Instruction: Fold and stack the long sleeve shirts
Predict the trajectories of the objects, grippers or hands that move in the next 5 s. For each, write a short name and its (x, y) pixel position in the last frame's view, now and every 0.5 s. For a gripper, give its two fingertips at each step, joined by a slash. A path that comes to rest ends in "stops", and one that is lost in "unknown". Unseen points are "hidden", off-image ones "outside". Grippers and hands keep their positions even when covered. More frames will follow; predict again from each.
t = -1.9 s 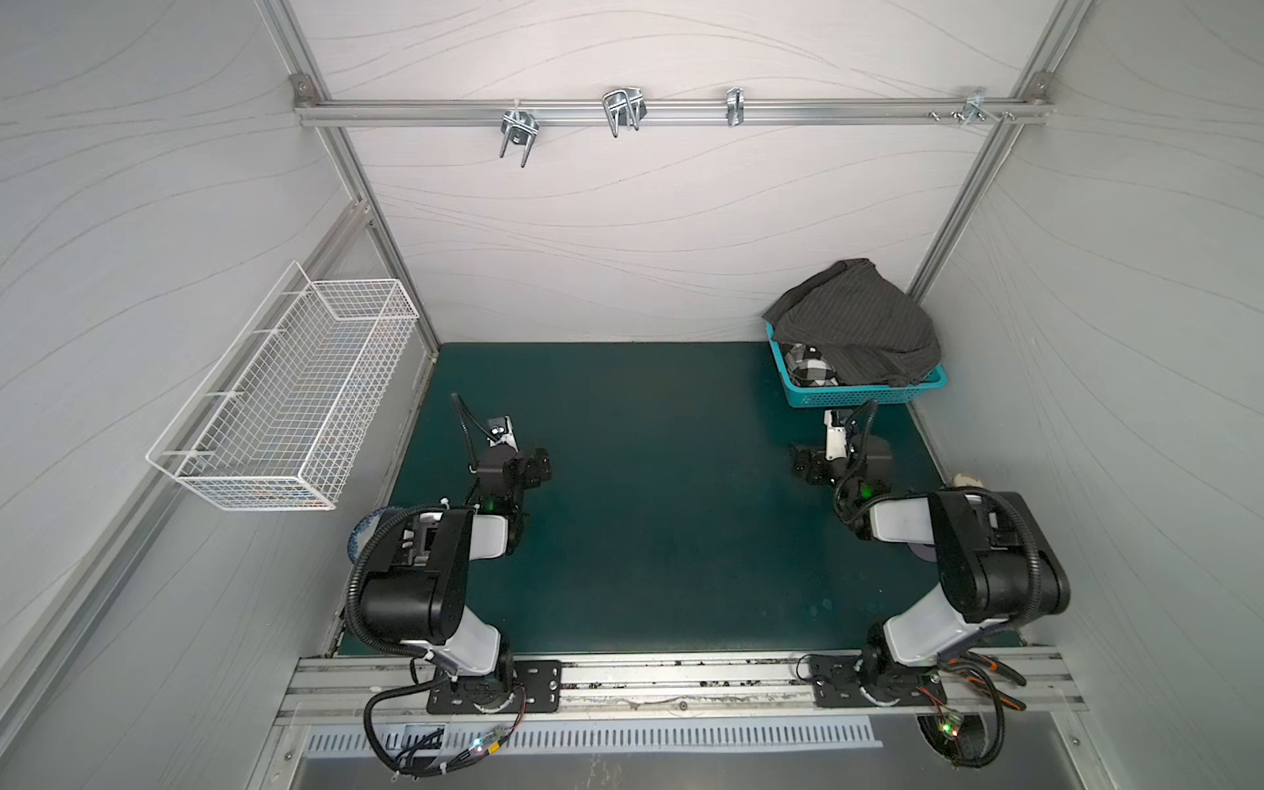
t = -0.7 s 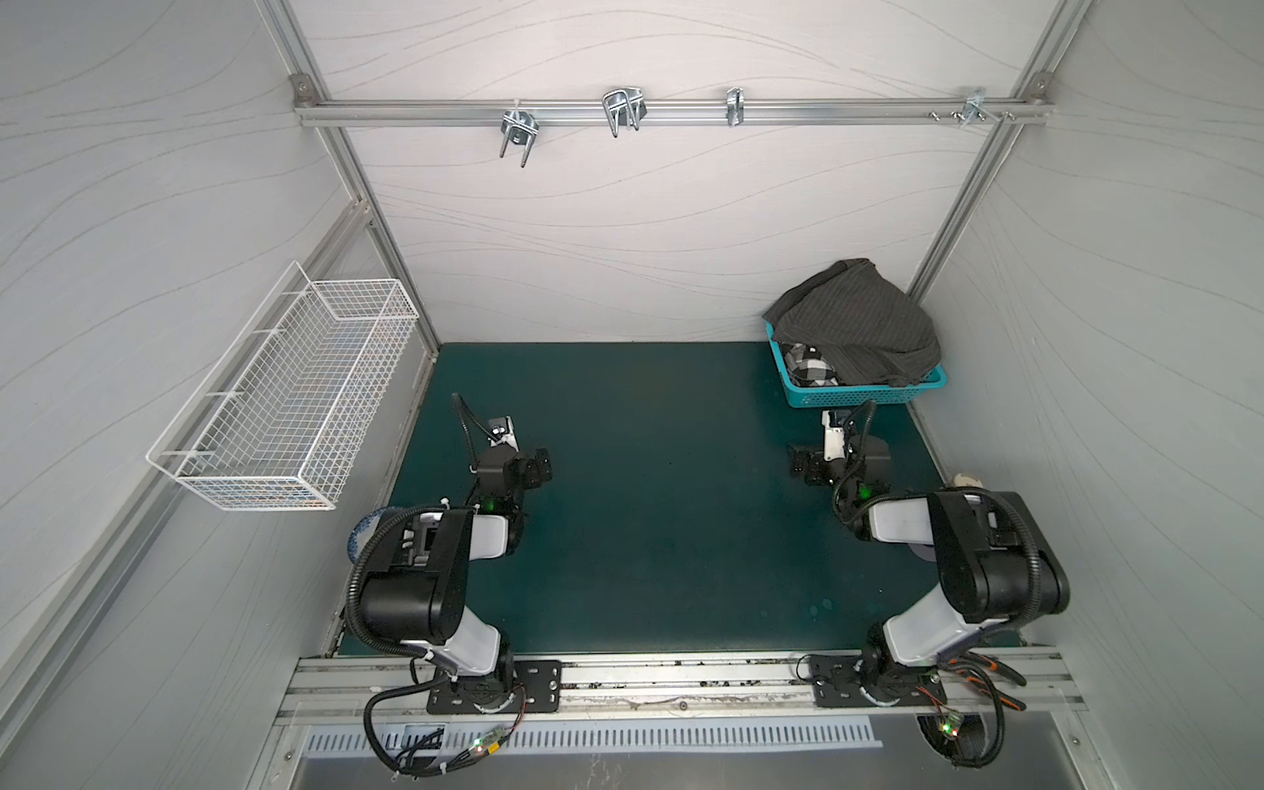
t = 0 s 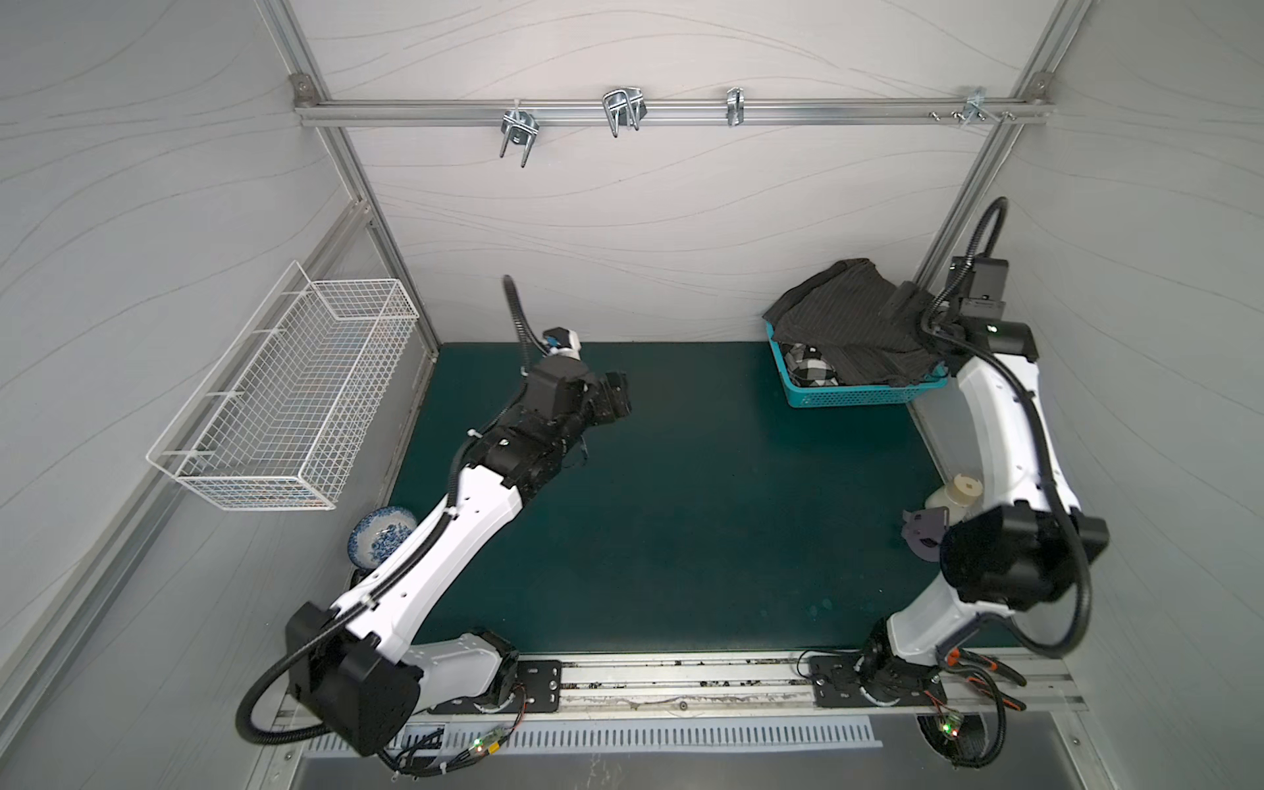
dark grey pinstriped shirt: (857, 322) (857, 322) (854, 322) (835, 347) (741, 479) (748, 473) (718, 474) (670, 478) (654, 478) (661, 477) (691, 463)
left gripper: (622, 379)/(630, 411) (646, 427)/(646, 458) (641, 427)/(644, 460) (623, 432)/(629, 463) (617, 467)/(623, 495) (649, 457)/(641, 486) (634, 482)/(623, 511) (614, 520)/(604, 547) (615, 496)/(596, 523) (576, 463)/(551, 493) (580, 466)/(550, 498)
right gripper: (897, 290)/(887, 316) (863, 326)/(874, 351) (858, 321)/(863, 331) (803, 299)/(804, 309) (737, 464)/(741, 475) (744, 522)/(762, 543) (734, 510)/(753, 527) (723, 466)/(733, 477) (672, 496)/(678, 512) (636, 527)/(640, 540) (733, 518)/(746, 536)

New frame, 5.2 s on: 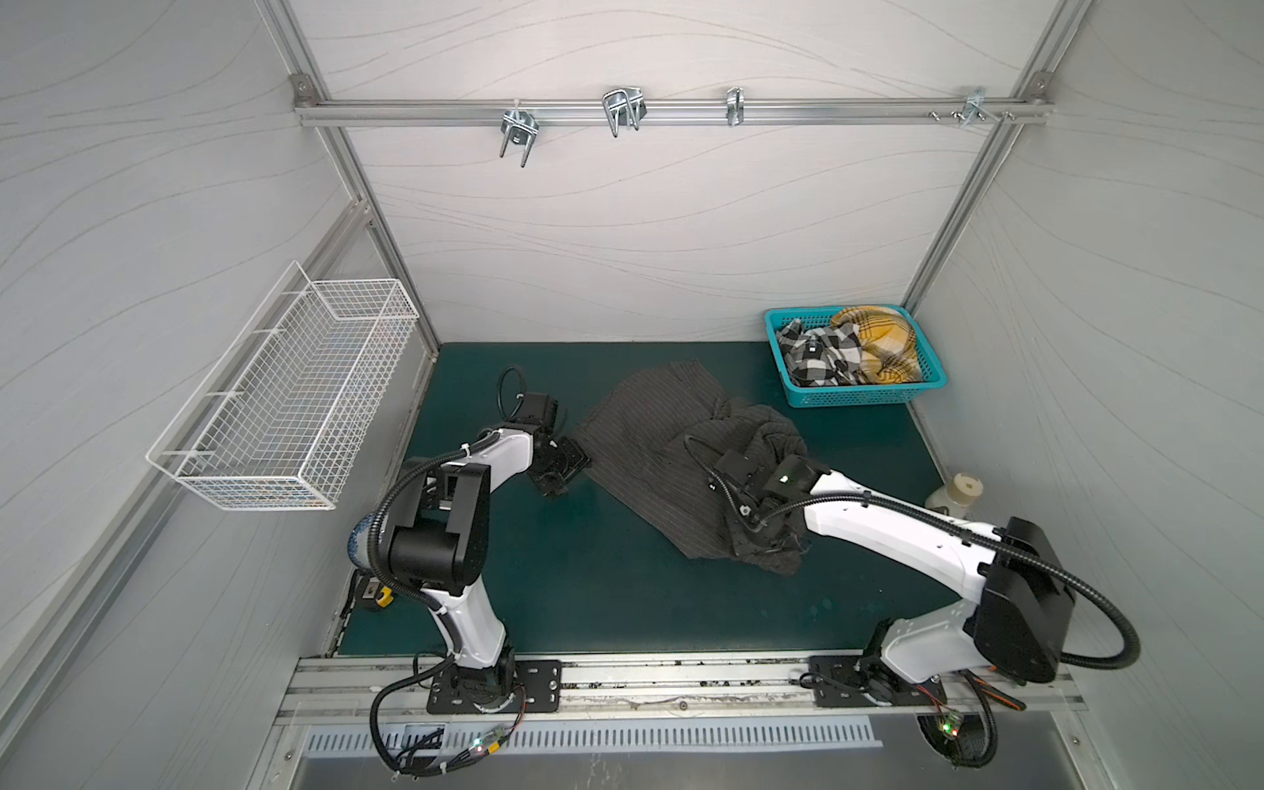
dark grey pinstriped shirt: (697, 462) (695, 460) (696, 462) (692, 458) (694, 450) (698, 451) (705, 452) (727, 448) (728, 438) (721, 434) (712, 425)
left gripper: (589, 462)/(559, 490) (587, 429)/(565, 454) (602, 410)/(580, 439) (600, 363)/(598, 386) (593, 436)/(555, 457) (580, 448)/(552, 464) (586, 429)/(580, 437) (620, 348)/(623, 357) (640, 331)/(643, 341) (627, 340)/(629, 350) (637, 314)/(641, 324)
right gripper: (737, 506)/(756, 535) (719, 549)/(743, 575) (733, 541)/(748, 560) (743, 519)/(753, 529) (746, 504)/(756, 514) (745, 506)/(756, 517) (750, 502)/(766, 521) (749, 493)/(762, 520) (709, 506)/(718, 539) (789, 462)/(810, 488) (711, 478)/(717, 511)

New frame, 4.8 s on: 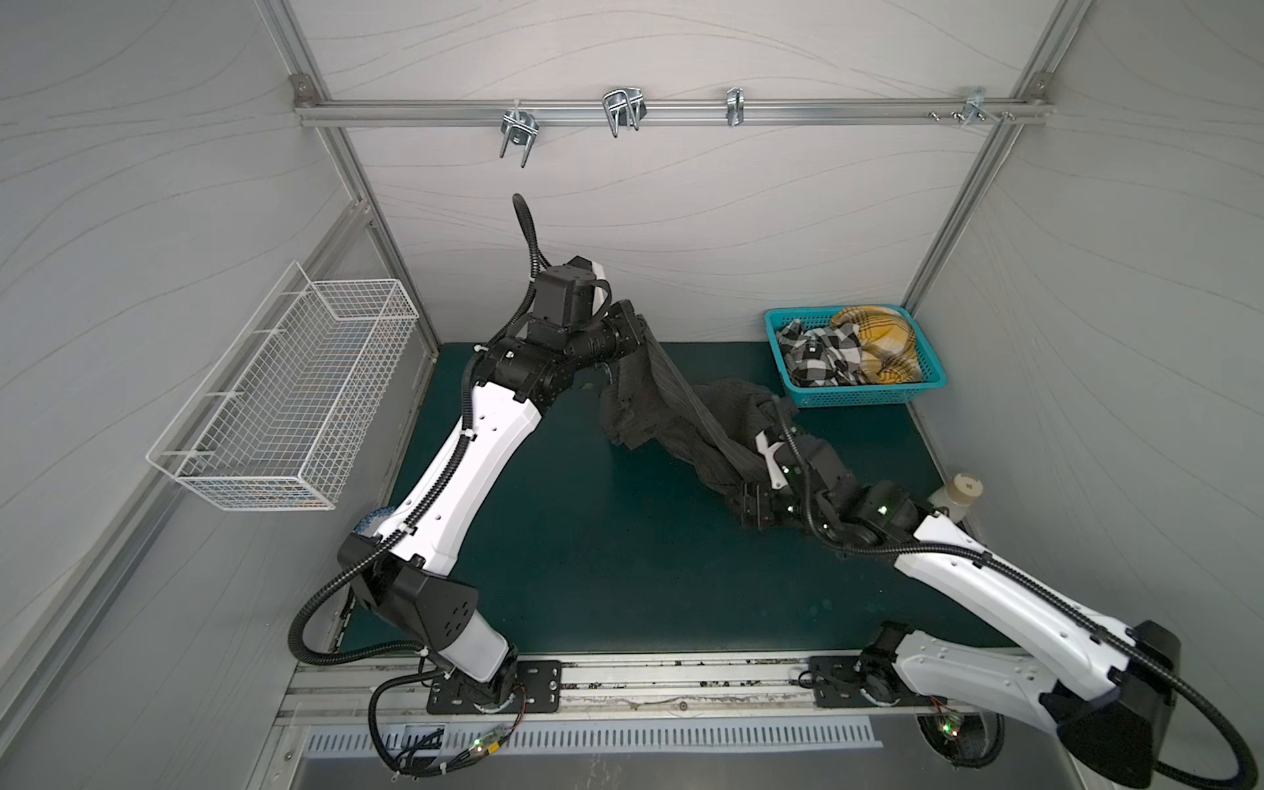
dark grey pinstriped shirt: (715, 429) (707, 421) (719, 433) (707, 433) (697, 415) (692, 438) (694, 446) (698, 443) (683, 398) (684, 373) (670, 409)
left gripper: (634, 322)/(638, 332) (642, 302)/(646, 312) (628, 330)/(632, 340) (620, 334)/(624, 344) (591, 292)/(593, 302) (576, 452)/(574, 462) (573, 451)/(571, 461) (574, 422)/(572, 432) (527, 331)/(525, 341) (483, 296)/(481, 306) (517, 332)/(514, 342)
right gripper: (741, 490)/(747, 523) (668, 460)/(673, 492) (666, 438)/(677, 466) (685, 446)/(697, 466) (782, 421)/(786, 434) (748, 337)/(740, 357) (778, 448)/(781, 479) (783, 500)/(791, 515) (818, 415)/(822, 425) (860, 333)/(861, 342) (818, 366)/(819, 376)

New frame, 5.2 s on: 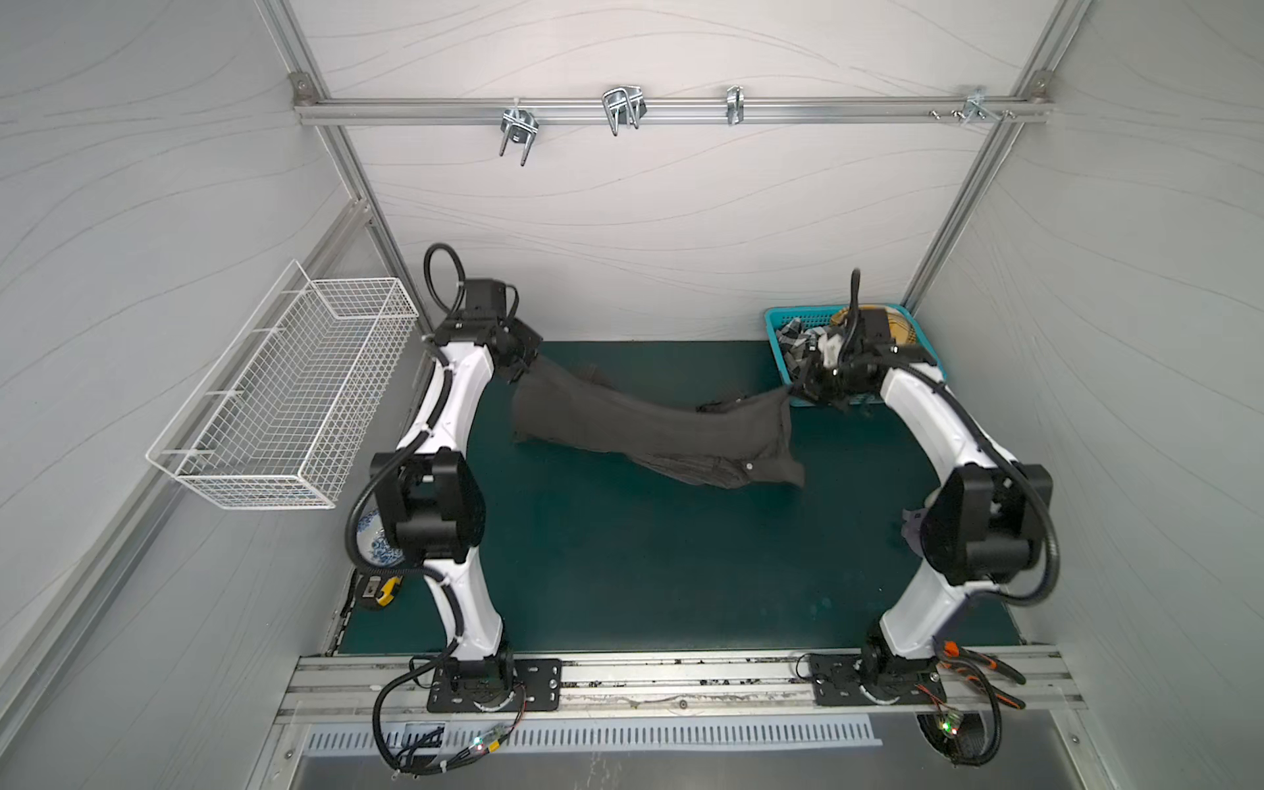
dark grey pinstriped shirt: (664, 427) (691, 328) (666, 462) (667, 467) (668, 469) (668, 470) (668, 472) (668, 470) (667, 469) (665, 461) (670, 449)
left gripper: (533, 350)/(529, 359) (472, 326)/(472, 336) (516, 541)/(509, 552) (529, 534)/(506, 569) (532, 529)/(504, 573) (533, 529)/(504, 572) (532, 525)/(507, 562) (527, 525)/(514, 544) (525, 521)/(517, 531) (522, 503)/(516, 513) (524, 465)/(516, 479)
right gripper: (798, 381)/(800, 391) (849, 308)/(849, 318) (814, 516)/(818, 526) (812, 524)/(818, 537) (788, 514)/(798, 544) (717, 486)/(739, 515) (756, 476)/(778, 503) (714, 497)/(734, 522) (706, 502)/(723, 523) (751, 485)/(758, 496) (786, 453)/(795, 461)

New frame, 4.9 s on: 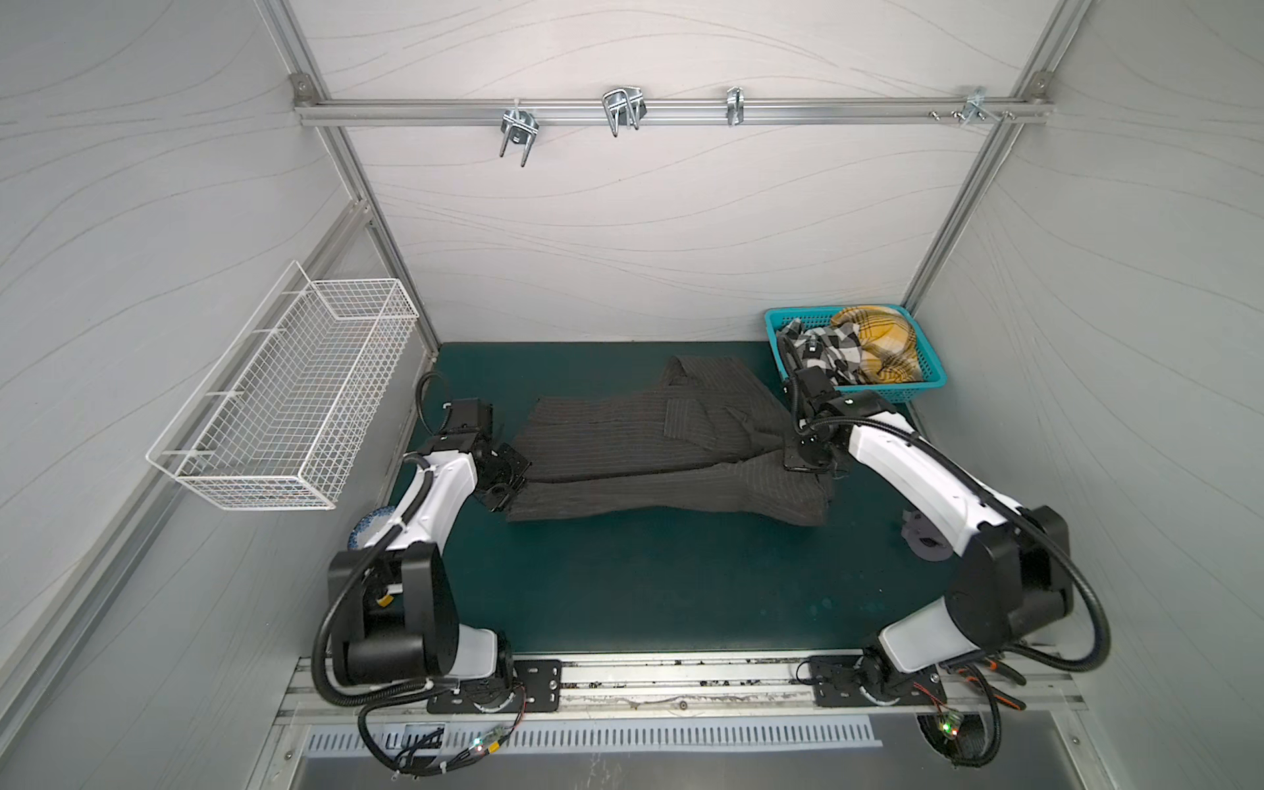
left gripper: (523, 470)/(517, 480) (527, 452)/(512, 476) (527, 442)/(498, 480) (557, 466)/(525, 496) (553, 475)/(518, 504) (620, 407)/(593, 433) (645, 421)/(615, 448) (658, 417)/(624, 446) (670, 407)/(647, 440) (681, 399)/(671, 434) (687, 402)/(680, 420)
right gripper: (794, 454)/(802, 462) (764, 448)/(776, 456) (762, 438)/(786, 458) (703, 421)/(727, 434) (700, 412)/(725, 426) (703, 413)/(731, 421) (696, 408)/(724, 417) (697, 409)/(723, 419) (708, 406)/(728, 418) stops

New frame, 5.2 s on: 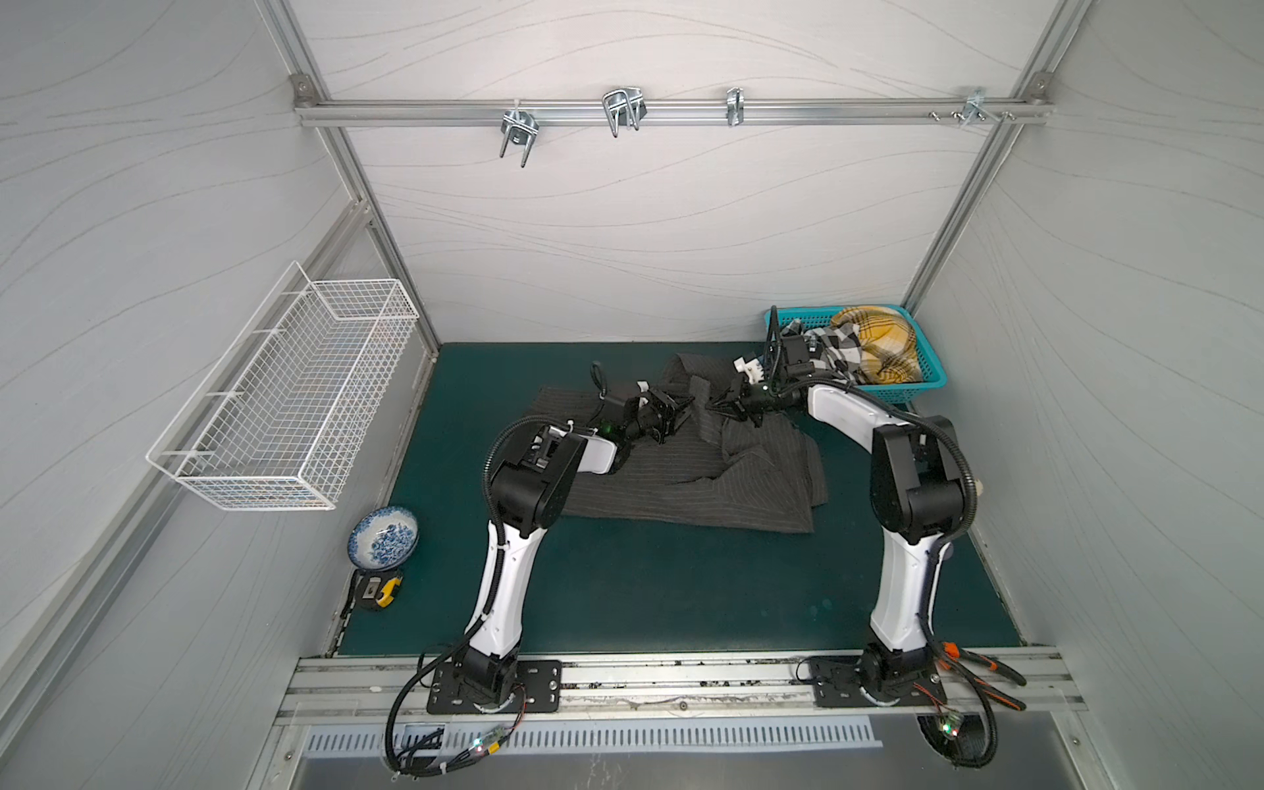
left gripper: (689, 403)/(683, 415) (673, 409)/(668, 419) (647, 394)/(643, 404) (621, 369)/(619, 378) (577, 364)/(575, 374) (567, 359)/(565, 369) (539, 423)/(535, 433) (540, 412)/(536, 422) (543, 413)/(531, 428) (545, 420)/(523, 443) (547, 427)/(515, 456)
right gripper: (715, 405)/(729, 417) (723, 401)/(737, 415) (746, 431)/(766, 451) (775, 499)/(794, 512) (776, 496)/(791, 506) (774, 490)/(788, 500) (760, 483)/(772, 493) (737, 463)/(751, 473) (737, 463)/(754, 478) (742, 469)/(763, 491) (747, 474)/(772, 504)

